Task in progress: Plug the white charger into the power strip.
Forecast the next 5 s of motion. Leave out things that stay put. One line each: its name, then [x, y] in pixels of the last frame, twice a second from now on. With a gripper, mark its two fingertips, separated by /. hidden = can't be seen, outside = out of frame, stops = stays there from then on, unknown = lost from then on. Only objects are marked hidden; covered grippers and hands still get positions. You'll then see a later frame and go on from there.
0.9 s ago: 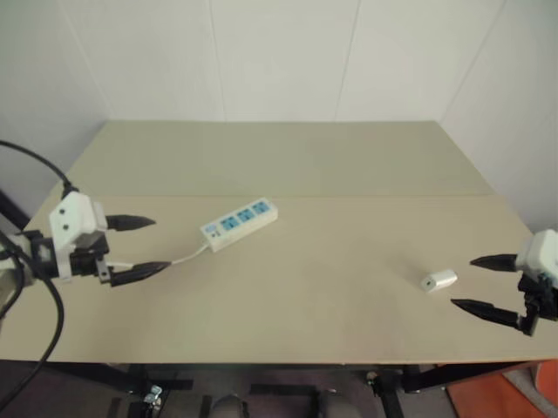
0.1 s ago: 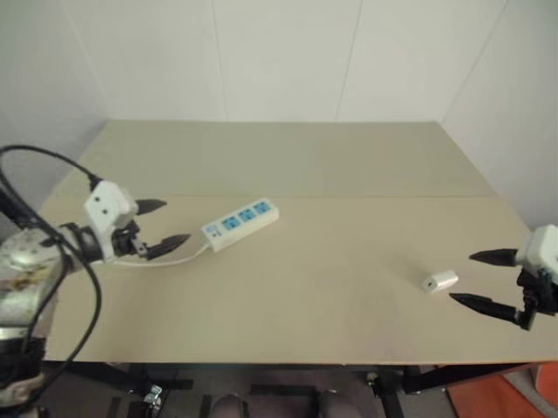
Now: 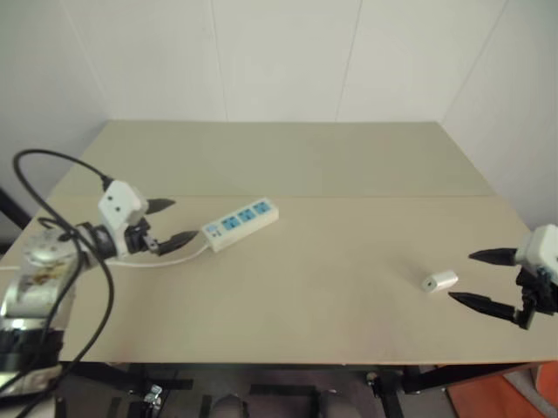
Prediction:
white power strip with blue sockets: [240, 225] [240, 225] [240, 225] [245, 223] [280, 253] [299, 276] [305, 280] [305, 279] [304, 278] stops
white charger: [439, 280] [439, 280] [439, 280] [439, 280] [439, 280] [439, 280] [439, 280] [440, 282] [440, 285] [436, 282] [383, 260]
left gripper: [176, 202]/[199, 232] [204, 214]/[222, 238] [214, 221]/[233, 242] [218, 223]/[238, 243] [250, 242]/[260, 270] [268, 258]/[273, 291] [275, 262]/[279, 295] [275, 262]/[280, 295] [273, 261]/[279, 294] stops
right gripper: [467, 256]/[447, 293] [463, 252]/[442, 290] [458, 252]/[438, 289] [453, 247]/[432, 286] [440, 241]/[423, 279] [437, 249]/[432, 290] [427, 265]/[439, 304] [425, 273]/[438, 306] [425, 280]/[436, 305] [420, 280]/[428, 298] [369, 255]/[370, 269]

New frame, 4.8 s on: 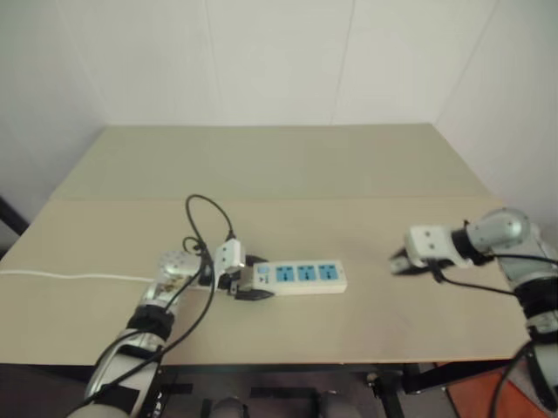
white charger: [405, 262] [350, 258] [294, 253] [283, 256] [282, 259] [282, 260] [284, 262] [286, 265] stops
right gripper: [390, 259]/[393, 273] [337, 250]/[336, 263] [284, 240]/[279, 252] [274, 242]/[268, 253] [272, 245]/[268, 257] [273, 247]/[269, 259] [274, 249]/[270, 261] [276, 251]/[271, 263] [277, 252]/[272, 266] [278, 254]/[274, 268] [285, 254]/[282, 270]

